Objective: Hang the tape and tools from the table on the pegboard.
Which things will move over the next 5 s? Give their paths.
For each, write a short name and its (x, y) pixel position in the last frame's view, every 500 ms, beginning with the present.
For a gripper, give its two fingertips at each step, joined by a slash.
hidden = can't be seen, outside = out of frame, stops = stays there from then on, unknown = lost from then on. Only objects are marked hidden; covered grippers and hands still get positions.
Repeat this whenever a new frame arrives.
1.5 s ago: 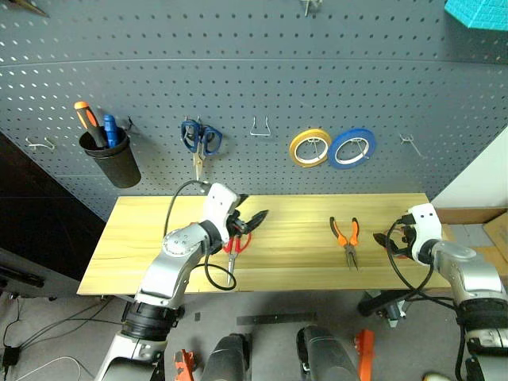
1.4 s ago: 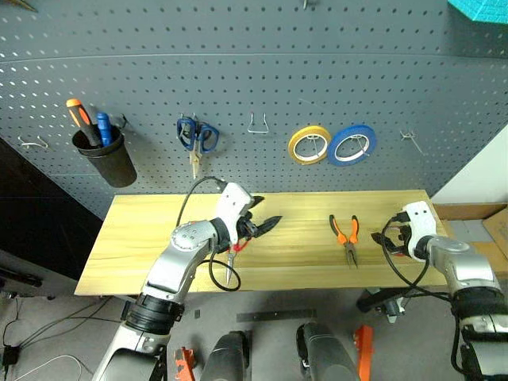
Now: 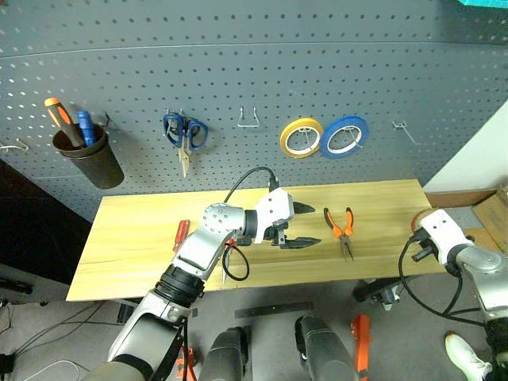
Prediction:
red tape roll: (427, 225) (430, 160) (417, 129) (396, 118) (357, 129) (356, 128) (362, 131) (364, 131) (363, 131) (364, 131) (371, 134)
orange and black pliers: (341, 230) (332, 226) (329, 224) (327, 224) (323, 223) (321, 222) (322, 223) (323, 223) (323, 222) (319, 214) (298, 177)
red scissors: (227, 248) (221, 250) (218, 250) (217, 250) (212, 250) (211, 250) (212, 249) (212, 249) (212, 249) (212, 249) (216, 249)
red-handled screwdriver: (179, 246) (170, 251) (167, 253) (166, 254) (162, 257) (161, 257) (162, 257) (162, 257) (162, 257) (162, 257) (166, 255)
left gripper: (316, 210)/(321, 240) (324, 194)/(332, 225) (324, 184)/(333, 214) (319, 179)/(329, 207) (314, 171)/(326, 200) (267, 187)/(275, 213) (258, 191)/(267, 217) (255, 194)/(263, 220) (251, 193)/(260, 219) (239, 191)/(251, 215) (212, 187)/(230, 207)
right gripper: (421, 236)/(428, 233) (418, 180)/(425, 177) (404, 146)/(411, 143) (385, 133)/(392, 129) (347, 153)/(374, 145) (320, 216)/(349, 210) (314, 223)/(338, 217) (317, 228)/(336, 224) (321, 229)/(332, 227) (319, 221)/(326, 220) (299, 189)/(306, 186)

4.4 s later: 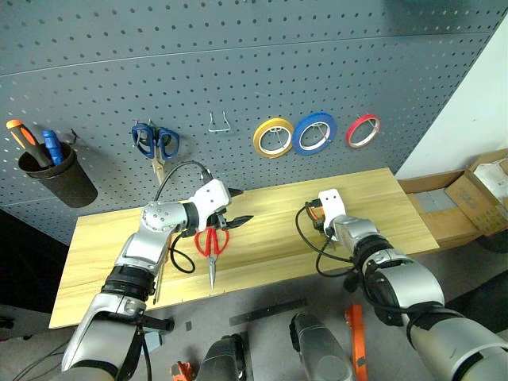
red tape roll: (363, 131) (368, 133) (384, 138) (410, 150) (418, 154) (417, 154) (416, 154) (412, 151) (398, 148) stops
orange and black pliers: (321, 219) (310, 193) (248, 114) (202, 46) (246, 78) (260, 80) (268, 104) (271, 111) (260, 113) stops
red scissors: (212, 249) (214, 249) (223, 246) (236, 242) (240, 240) (240, 239) (240, 239) (237, 240) (232, 241) stops
red-handled screwdriver: (162, 257) (164, 256) (174, 250) (190, 240) (194, 238) (195, 237) (195, 237) (190, 240) (185, 240) stops
left gripper: (244, 191)/(254, 216) (221, 190)/(237, 211) (177, 174)/(202, 188) (168, 157)/(198, 170) (194, 139)/(221, 155) (201, 141)/(228, 156) (208, 144)/(234, 159) (220, 157)/(245, 171) (216, 242)/(245, 249) (222, 248)/(237, 251) (222, 251)/(229, 252)
right gripper: (321, 226)/(329, 225) (310, 202)/(317, 199) (251, 138)/(261, 133) (210, 78)/(220, 73) (252, 103)/(260, 99) (261, 104)/(269, 101) (268, 123)/(276, 120) (268, 160)/(294, 151) (262, 248)/(280, 217) (266, 251)/(283, 221) (267, 248)/(285, 218)

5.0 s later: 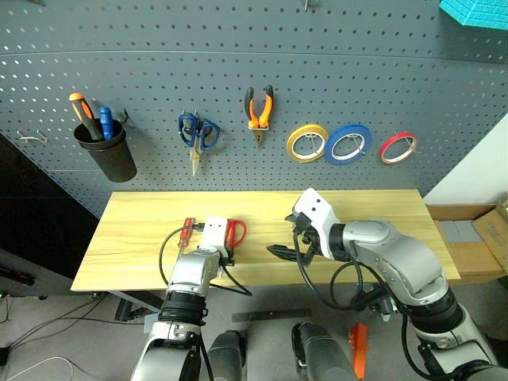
orange and black pliers: (259, 113) (258, 113) (258, 113) (259, 113) (257, 113) (257, 113) (253, 111) (249, 109) (248, 108) (256, 112) (266, 116)
red scissors: (229, 242) (216, 211) (203, 180) (194, 153) (202, 151) (187, 144) (182, 143) (178, 142) (177, 142) (190, 143) (200, 144)
red-handled screwdriver: (183, 242) (183, 242) (183, 242) (183, 242) (183, 242) (183, 242) (180, 243) (178, 243) (170, 234) (102, 140) (57, 54)
left gripper: (222, 251)/(229, 252) (209, 222)/(216, 223) (195, 193)/(203, 195) (184, 167)/(194, 169) (196, 164)/(203, 165) (176, 171)/(217, 176) (173, 194)/(203, 198) (171, 218)/(190, 220) (164, 224)/(174, 223) (92, 134)/(109, 130) (43, 45)/(64, 40)
right gripper: (267, 248)/(285, 218) (264, 236)/(282, 204) (261, 224)/(280, 189) (258, 215)/(279, 178) (256, 210)/(276, 172) (255, 210)/(275, 173) (246, 219)/(266, 186) (236, 227)/(257, 199) (227, 224)/(248, 189) (207, 195)/(228, 149) (196, 167)/(217, 120)

